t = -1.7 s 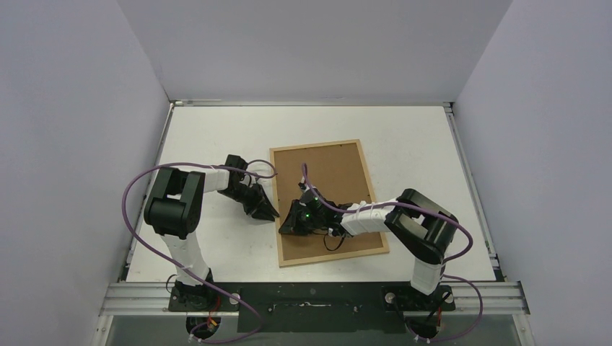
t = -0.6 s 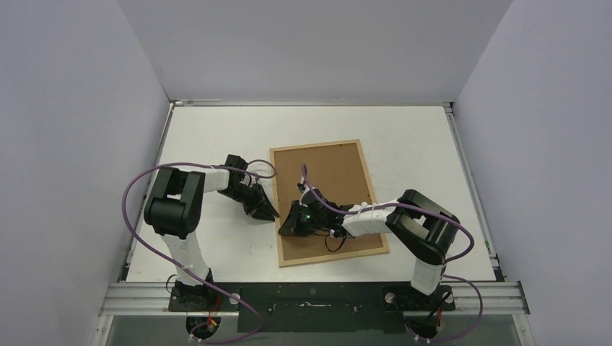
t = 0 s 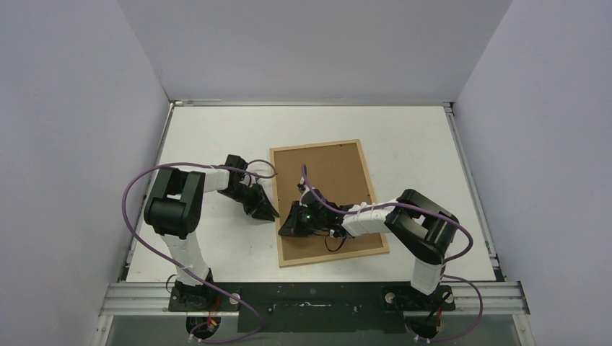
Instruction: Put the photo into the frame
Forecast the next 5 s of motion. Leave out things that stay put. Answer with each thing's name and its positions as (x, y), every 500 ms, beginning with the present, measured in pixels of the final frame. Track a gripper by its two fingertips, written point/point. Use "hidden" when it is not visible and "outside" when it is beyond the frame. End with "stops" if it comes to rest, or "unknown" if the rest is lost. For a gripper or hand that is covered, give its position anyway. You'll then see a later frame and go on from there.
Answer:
robot's right gripper: (279, 232)/(281, 233) (280, 232)/(282, 232) (274, 229)/(284, 231) (280, 223)/(292, 224) (278, 229)/(280, 229) stops

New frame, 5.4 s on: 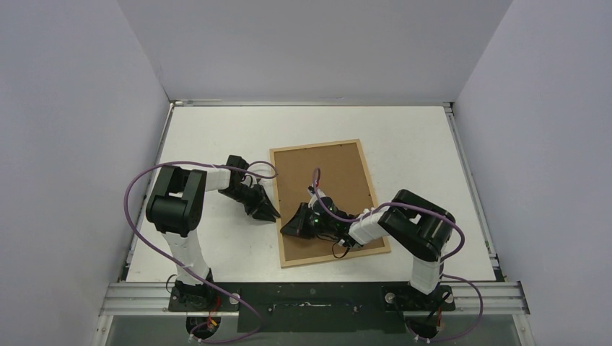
robot's left gripper: (276, 221)/(279, 217) (276, 221)/(279, 218) (276, 221)/(279, 218) (276, 221)/(279, 218) (276, 221)/(279, 218) (276, 221)/(279, 218) (276, 221)/(279, 218) (276, 221)/(279, 218) (273, 220)/(281, 213) (273, 215)/(284, 206) (279, 194)/(289, 186)
robot's right gripper: (281, 230)/(282, 231) (279, 232)/(281, 232) (280, 232)/(282, 232) (283, 232)/(284, 232) (284, 232)/(286, 232) (280, 232)/(283, 233) (281, 233)/(283, 233) (273, 231)/(281, 233) (295, 207)/(313, 208) (377, 177)/(401, 189) (360, 205)/(383, 213)

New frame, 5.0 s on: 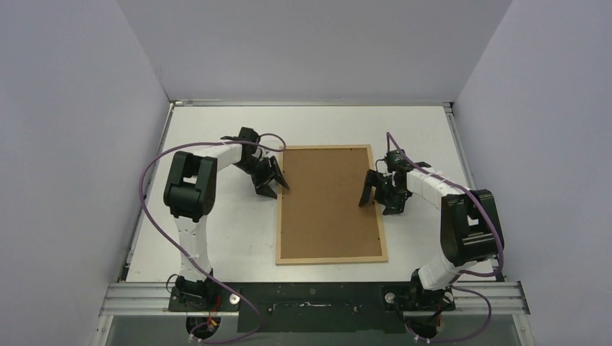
wooden picture frame: (329, 204) (327, 192) (321, 190) (315, 188) stops
robot's left gripper: (277, 197)/(288, 188) (284, 171)/(294, 164) (283, 152)/(294, 148) (243, 169)/(263, 163) (241, 219)/(258, 209) (249, 221)/(260, 213) (252, 219)/(260, 213) (253, 219)/(261, 213) (253, 218)/(260, 214) (253, 217)/(260, 213) (234, 176)/(251, 169)
robot's right gripper: (360, 205)/(384, 213) (350, 209)/(372, 216) (320, 216)/(342, 223) (322, 202)/(342, 205) (282, 226)/(284, 226) (278, 231)/(280, 231) (280, 233)/(283, 233) (279, 233)/(282, 233) (281, 231)/(284, 231) (284, 228)/(287, 228) (290, 180)/(297, 182)

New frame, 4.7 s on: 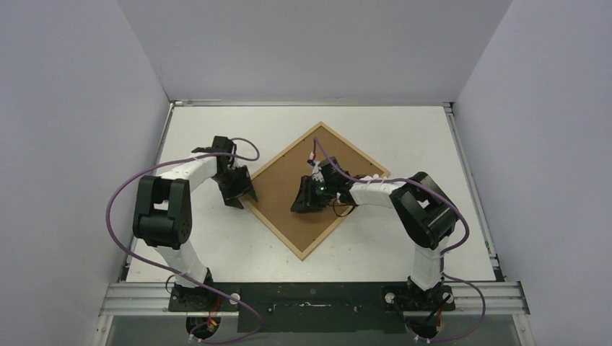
wooden picture frame: (312, 186) (312, 186) (323, 188) (334, 190) stops
robot's left gripper: (243, 206)/(256, 200) (238, 169)/(254, 164) (250, 184)/(255, 183) (271, 206)/(274, 205) (272, 207)/(275, 205) (272, 207)/(275, 205) (272, 207)/(274, 205) (272, 207)/(275, 205) (272, 206)/(274, 205) (266, 202)/(279, 198) (271, 199)/(281, 196)
robot's right gripper: (292, 209)/(298, 209) (290, 175)/(297, 177) (298, 170)/(304, 174) (282, 180)/(285, 182) (278, 192)/(281, 194) (278, 194)/(280, 196) (277, 196)/(280, 198) (281, 197)/(284, 200) (292, 189)/(300, 193) (344, 170)/(361, 178) (374, 193)/(393, 201)

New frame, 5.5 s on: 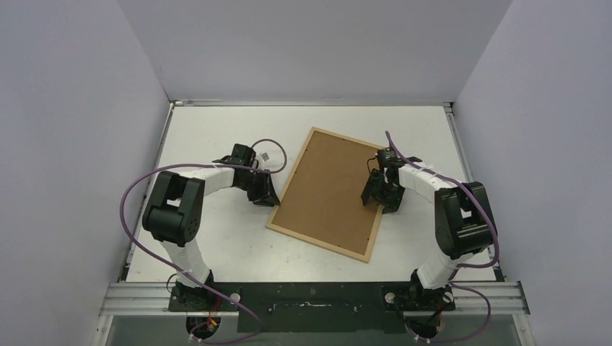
wooden picture frame: (335, 192) (336, 195) (336, 195) (336, 195) (335, 193) (333, 190) (330, 187) (326, 180) (309, 165) (269, 137) (298, 148)
robot's left gripper: (275, 205)/(280, 203) (264, 212)/(278, 208) (243, 205)/(258, 197) (234, 211)/(249, 201) (241, 213)/(258, 204) (253, 211)/(269, 202) (274, 215)/(282, 208) (281, 203)/(283, 201) (265, 177)/(268, 175) (239, 144)/(245, 144) (280, 152)/(285, 156)
robot's right gripper: (365, 204)/(382, 212) (350, 170)/(374, 175) (284, 186)/(300, 186) (282, 190)/(293, 189) (288, 191)/(292, 191) (283, 186)/(287, 186) (280, 180)/(284, 181) (278, 169)/(283, 171) (298, 125)/(319, 136) (333, 129)/(354, 142) (374, 123)/(393, 145)

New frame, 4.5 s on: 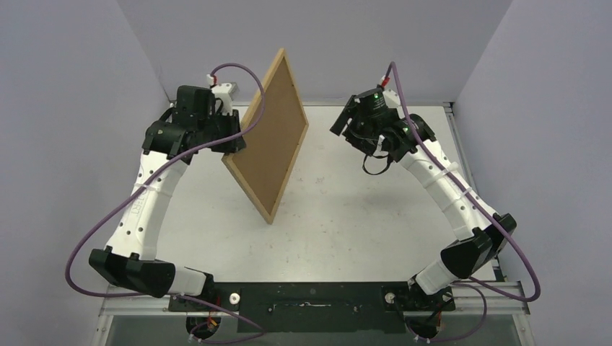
wooden picture frame: (269, 137) (298, 148) (327, 156) (326, 168) (324, 173) (323, 178) (324, 178) (324, 180) (320, 185) (312, 185) (312, 184)
robot's left gripper: (240, 144)/(245, 144) (281, 153)/(286, 157) (322, 183)/(326, 187) (320, 208)/(323, 213) (319, 221)/(330, 237) (308, 216)/(331, 232) (251, 226)/(277, 220) (258, 222)/(280, 210) (257, 193)/(278, 183) (256, 157)/(275, 150) (243, 162)/(267, 155)
robot's right gripper: (333, 129)/(354, 143) (375, 123)/(394, 145) (403, 145)/(426, 167) (410, 169)/(435, 190) (405, 181)/(430, 200) (394, 174)/(419, 190) (381, 149)/(404, 159) (374, 155)/(396, 164) (371, 187)/(394, 198) (335, 228)/(361, 233) (349, 152)/(376, 161)

